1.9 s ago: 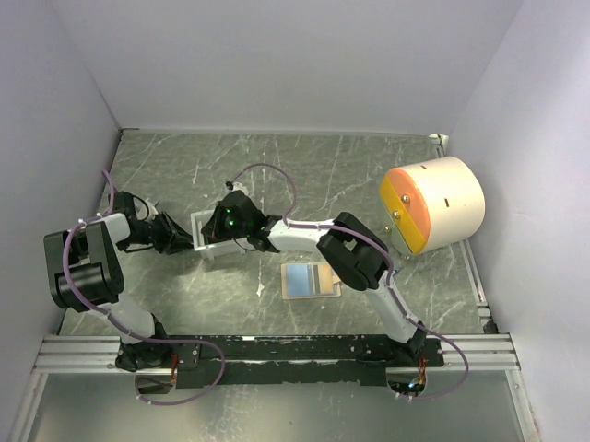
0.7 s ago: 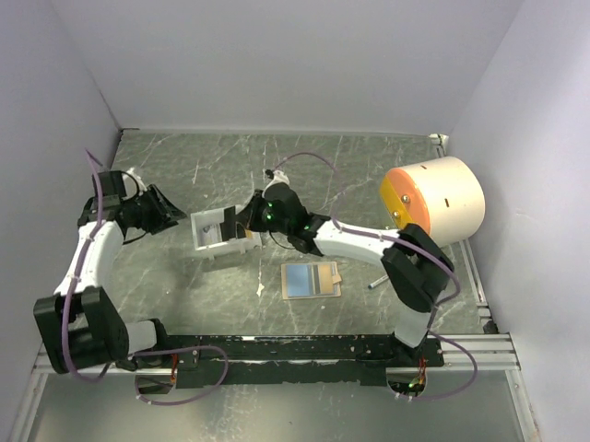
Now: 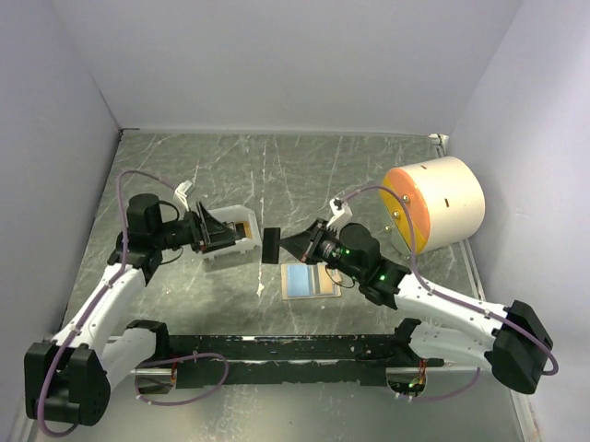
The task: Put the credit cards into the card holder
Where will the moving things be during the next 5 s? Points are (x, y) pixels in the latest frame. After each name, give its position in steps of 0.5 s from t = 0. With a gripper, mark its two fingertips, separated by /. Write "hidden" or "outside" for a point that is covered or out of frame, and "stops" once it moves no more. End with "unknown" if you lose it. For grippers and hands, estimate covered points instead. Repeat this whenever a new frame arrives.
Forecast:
black credit card: (271, 246) (267, 246) (267, 248) (276, 259) (291, 267) (299, 273) (301, 275) (302, 277) stops
robot's left gripper: (234, 242)/(240, 236) (253, 246)/(256, 240) (260, 244)/(260, 244) (270, 255)/(270, 255) (286, 268)/(286, 268) (296, 270)/(296, 270) (301, 272)/(301, 272) stops
robot's right gripper: (280, 241)/(281, 241) (277, 240)/(278, 240) (280, 245)/(281, 245) (306, 250)/(319, 252) (324, 263)/(337, 265) (329, 273)/(337, 273) stops

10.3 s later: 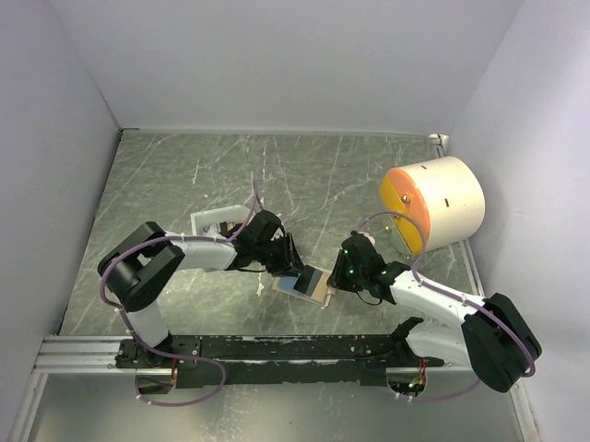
black credit card: (308, 281) (314, 283) (317, 283) stops
robot's left gripper: (298, 274)/(307, 272) (306, 279)/(308, 278) (309, 281)/(317, 279) (306, 269)/(316, 267) (225, 213)/(236, 208) (179, 226)/(184, 221) (185, 236)/(188, 232) (192, 241)/(195, 237) (193, 241)/(196, 238) stops
robot's right gripper: (328, 282)/(335, 284) (326, 281)/(333, 282) (324, 275)/(332, 277) (321, 261)/(339, 265) (282, 231)/(304, 234) (220, 221)/(247, 219) (210, 234)/(239, 230) (200, 232)/(228, 229) (196, 233)/(218, 234) (186, 232)/(207, 233) (192, 235)/(212, 234)

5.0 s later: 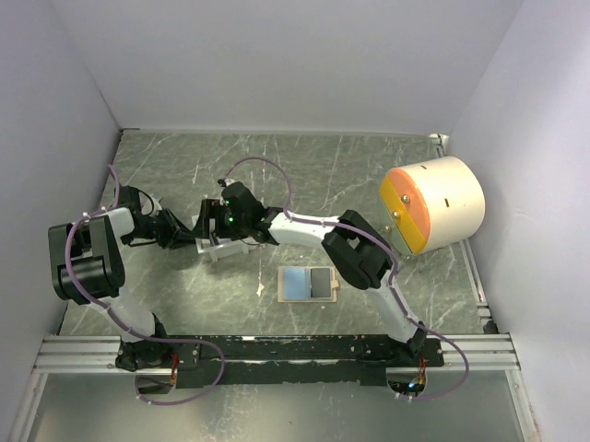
robot's right gripper: (192, 235)/(212, 234) (191, 234)/(209, 234) (197, 234)/(209, 233) (203, 230)/(207, 230) (204, 230)/(207, 230) (200, 232)/(220, 229) (190, 239)/(212, 236) (194, 238)/(209, 236) (197, 236)/(209, 235) stops

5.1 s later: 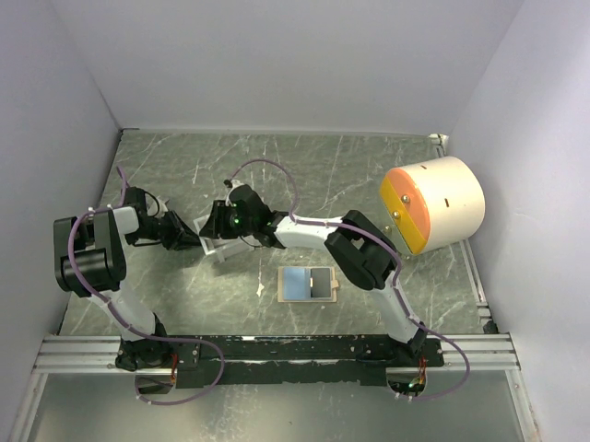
gold credit card with black stripe: hidden hidden (212, 232) (242, 234) (281, 250) (305, 272) (313, 280) stops
robot's left gripper: (202, 243)/(204, 241) (202, 244)/(203, 241) (191, 228)/(194, 224) (209, 220)/(210, 219) (252, 246)/(252, 246) (282, 270)/(282, 270) (279, 285)/(279, 285) (279, 289)/(279, 289) stops
robot's right gripper: (200, 234)/(208, 234) (208, 233)/(210, 233) (214, 225)/(215, 225) (242, 225)/(243, 225) (286, 242)/(287, 242) (313, 268)/(314, 268) (316, 273)/(317, 273) (315, 276)/(316, 276) (316, 277)/(317, 277) (314, 275)/(314, 275) (311, 275)/(313, 276)

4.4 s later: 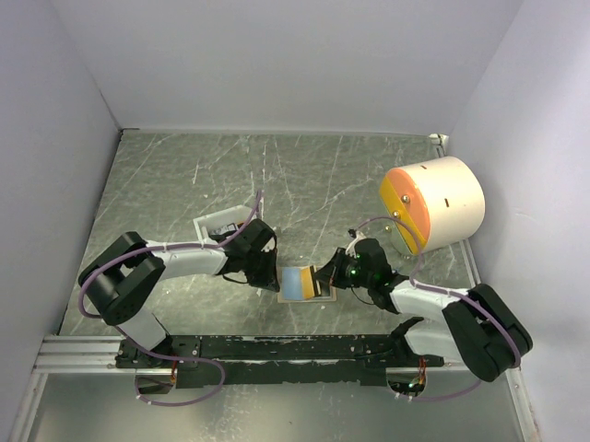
robot's left gripper: (279, 289)/(279, 289) (281, 290)/(281, 290) (282, 290)/(282, 290) (283, 290)/(283, 290) (284, 289)/(284, 289) (285, 289)/(285, 289) (285, 289)/(285, 289) (285, 289)/(285, 289) (286, 289)/(286, 289) (283, 289)/(286, 288) (289, 283)/(297, 282)
robot's right gripper: (314, 275)/(315, 276) (311, 274)/(312, 275) (310, 270)/(320, 273) (302, 279)/(310, 281) (303, 277)/(317, 280) (300, 278)/(314, 279) (303, 276)/(318, 277) (297, 276)/(313, 278) (295, 276)/(309, 278) (307, 269)/(322, 271) (321, 273)/(338, 275)

